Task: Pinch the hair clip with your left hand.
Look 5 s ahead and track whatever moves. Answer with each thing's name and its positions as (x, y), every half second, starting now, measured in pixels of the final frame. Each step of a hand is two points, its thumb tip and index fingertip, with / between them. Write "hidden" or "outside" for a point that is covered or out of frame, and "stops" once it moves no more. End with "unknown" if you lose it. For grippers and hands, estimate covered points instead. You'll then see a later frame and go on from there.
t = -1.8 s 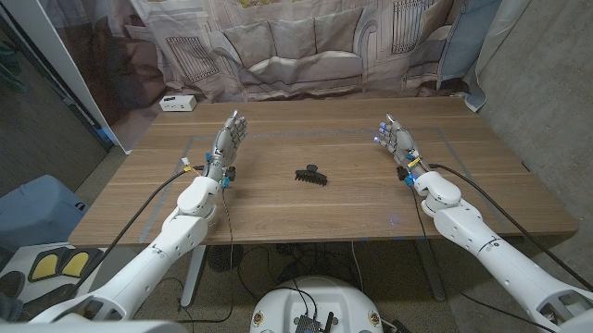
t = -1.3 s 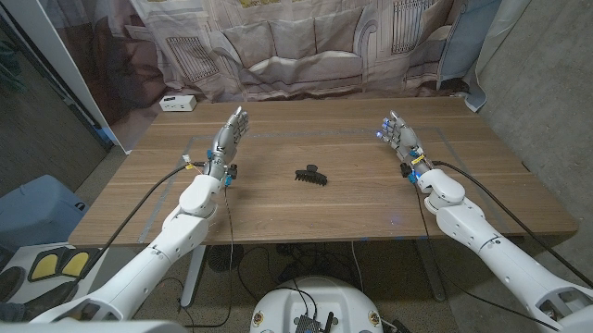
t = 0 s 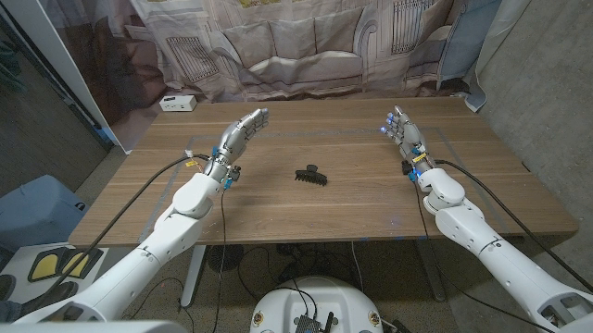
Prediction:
left hand: (259, 110)/(267, 109) (269, 119)/(273, 112) (277, 127)/(276, 115) (281, 132)/(279, 116) (287, 137)/(281, 117) (289, 138)/(284, 117) (291, 139)/(287, 117) (287, 138)/(288, 116) (283, 139)/(290, 117) (279, 141)/(293, 119) (282, 145)/(298, 125)
right hand: (396, 106)/(389, 115) (397, 109)/(391, 117) (398, 112)/(393, 119) (402, 114)/(397, 121) (406, 116)/(400, 122) (410, 118)/(404, 124) (413, 121)/(407, 126) (415, 121)/(408, 127) stops

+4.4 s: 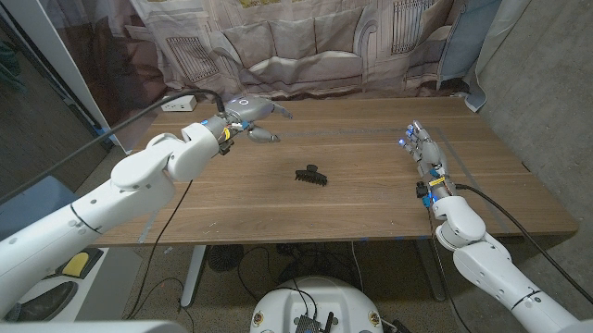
left hand: (279, 140)/(292, 117) (281, 144)/(297, 124) (285, 150)/(302, 129) (290, 155)/(307, 134) (294, 161)/(310, 141) (295, 168)/(312, 145) (298, 172)/(315, 148) (301, 176)/(317, 152) (302, 180)/(317, 156) (303, 182)/(317, 161) (305, 182)/(318, 163)

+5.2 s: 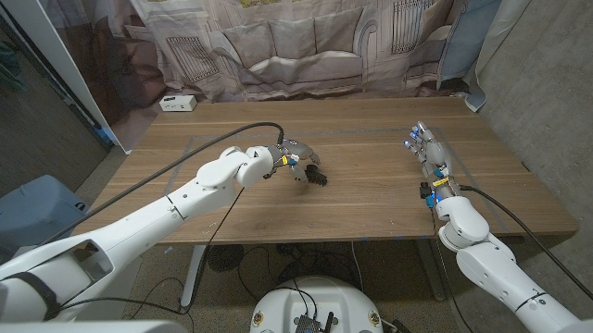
black claw hair clip: (311, 176) (311, 176) (311, 176) (311, 176) (311, 176) (311, 176) (311, 174) (311, 171) (311, 169) (310, 165) (310, 159)
left hand: (306, 181)/(319, 164) (308, 179)/(319, 164) (309, 178)/(317, 167) (309, 178)/(317, 167) (309, 179)/(317, 168) (309, 179)/(316, 168) (308, 177)/(316, 166) (308, 174)/(315, 163) (307, 171)/(315, 160) (307, 166)/(314, 156) (307, 162)/(314, 152)

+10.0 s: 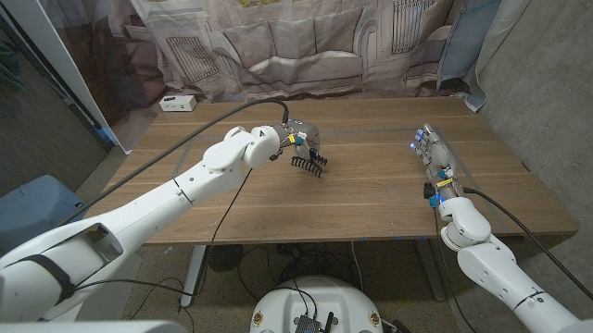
left hand: (309, 160)/(314, 154) (309, 160)/(314, 154) (308, 161)/(314, 154) (308, 162)/(314, 153) (308, 162)/(313, 152) (308, 163)/(313, 151) (308, 164)/(313, 152) (308, 165)/(313, 153) (308, 167)/(313, 155) (309, 170)/(314, 159) (309, 172)/(314, 161)

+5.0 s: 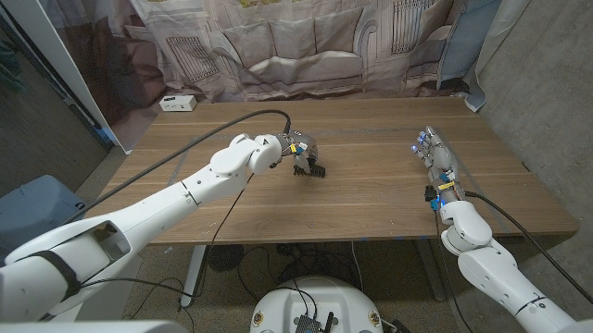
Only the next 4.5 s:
left hand: (309, 172)/(314, 161) (309, 172)/(314, 162) (309, 173)/(314, 161) (309, 172)/(314, 158) (310, 166)/(315, 150) (313, 154)/(312, 139) (311, 139)/(307, 125) (309, 121)/(298, 113) (300, 106)/(290, 102) (290, 91)/(282, 92)
right hand: (427, 127)/(421, 133) (427, 126)/(421, 132) (427, 126)/(421, 132) (427, 125)/(420, 131) (425, 123)/(418, 130) (421, 121)/(415, 128) (415, 120)/(410, 126) (409, 119)/(404, 124) (408, 116)/(401, 122) (406, 114)/(399, 119)

